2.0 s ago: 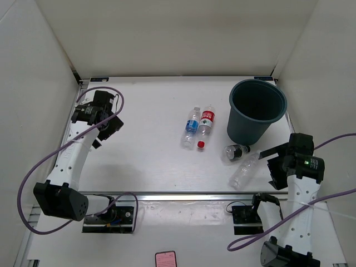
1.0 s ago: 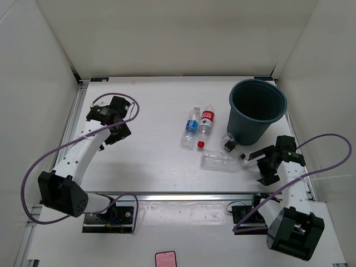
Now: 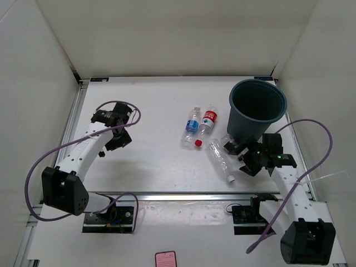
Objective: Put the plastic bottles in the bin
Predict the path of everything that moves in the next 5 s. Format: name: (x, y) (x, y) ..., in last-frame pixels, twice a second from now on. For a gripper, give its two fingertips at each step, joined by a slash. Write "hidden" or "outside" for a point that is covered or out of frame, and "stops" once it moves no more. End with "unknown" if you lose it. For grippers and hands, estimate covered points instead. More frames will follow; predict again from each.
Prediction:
clear unlabeled bottle: (221, 160) (221, 160) (224, 157) (224, 159) (225, 153) (237, 100) (258, 86) (261, 96) (255, 108) stops
small black-label bottle: (232, 146) (231, 146) (232, 146) (239, 148) (245, 150) stops
robot's left gripper: (103, 155)/(122, 146) (106, 160)/(124, 151) (107, 162)/(126, 154) (105, 164)/(125, 156) (105, 167)/(124, 158) (108, 167)/(126, 159) (110, 165)/(128, 156) (111, 163)/(128, 154) (110, 162)/(128, 154) (107, 167)/(125, 159) (106, 169)/(124, 160)
robot's right gripper: (230, 153)/(240, 167) (225, 158)/(242, 164) (219, 159)/(237, 161) (220, 162)/(234, 165) (215, 161)/(228, 163) (231, 96)/(247, 101) (261, 80)/(275, 87) (253, 81)/(274, 91) (284, 131)/(286, 154) (259, 155)/(251, 174) (259, 146)/(249, 162)

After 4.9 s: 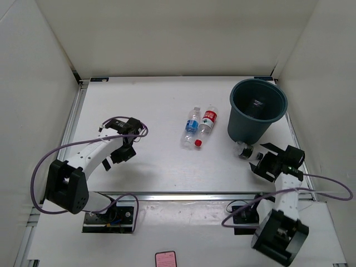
small black-label bottle: (248, 151) (248, 151) (247, 150) (240, 151) (241, 149) (240, 151) (240, 154) (242, 142) (275, 67) (266, 105) (263, 107)
robot's left gripper: (107, 169)/(124, 160) (107, 169)/(124, 161) (107, 170)/(124, 161) (107, 170)/(123, 162) (107, 170)/(124, 162) (108, 170)/(125, 162) (108, 170)/(126, 163) (114, 155)/(132, 146) (132, 127)/(152, 121) (155, 111)/(172, 105) (174, 118)/(189, 112)
robot's right gripper: (260, 146)/(250, 162) (254, 146)/(247, 163) (253, 147)/(252, 154) (248, 149)/(246, 167) (245, 144)/(244, 163) (239, 142)/(239, 160) (237, 147)/(238, 159) (240, 132)/(241, 145) (277, 51)/(280, 64) (265, 69)/(272, 87) (263, 74)/(270, 92)

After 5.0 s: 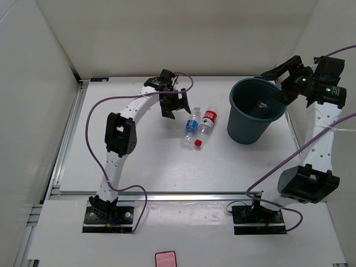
blue-label bottle: (191, 128) (189, 124) (191, 101) (230, 73) (240, 73) (245, 89) (253, 102) stops
red-label bottle: (206, 126) (206, 126) (206, 126) (206, 126) (206, 126) (206, 126) (206, 126) (206, 126) (207, 127) (217, 92) (225, 44)
robot's left gripper: (175, 118)/(191, 112) (186, 128)/(197, 124) (183, 91)/(193, 86) (229, 56)/(237, 53) (240, 72)/(248, 69) (241, 76)/(254, 73) (188, 76)/(203, 74) (192, 118)/(206, 119) (204, 123)/(215, 123) (214, 88)/(224, 87) (223, 39)/(231, 36)
robot's right gripper: (263, 75)/(270, 92) (261, 78)/(268, 96) (258, 85)/(264, 103) (272, 80)/(280, 94) (262, 88)/(269, 98) (260, 85)/(266, 97) (259, 84)/(264, 96) (260, 77)/(264, 92) (260, 76)/(265, 90) (260, 76)/(265, 90) (265, 66)/(268, 79)

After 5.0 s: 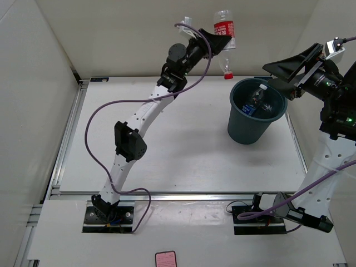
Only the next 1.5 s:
blue-label bottle: (253, 102) (253, 102) (249, 99) (246, 97)
red-label bottle: (225, 42) (249, 71) (252, 91) (253, 108)
robot's left gripper: (224, 39)/(231, 36) (247, 66)/(255, 64) (251, 84)/(267, 89) (195, 67)/(218, 72)
robot's right gripper: (265, 66)/(268, 79) (263, 70)/(267, 81) (262, 71)/(266, 82) (265, 74)/(271, 92)

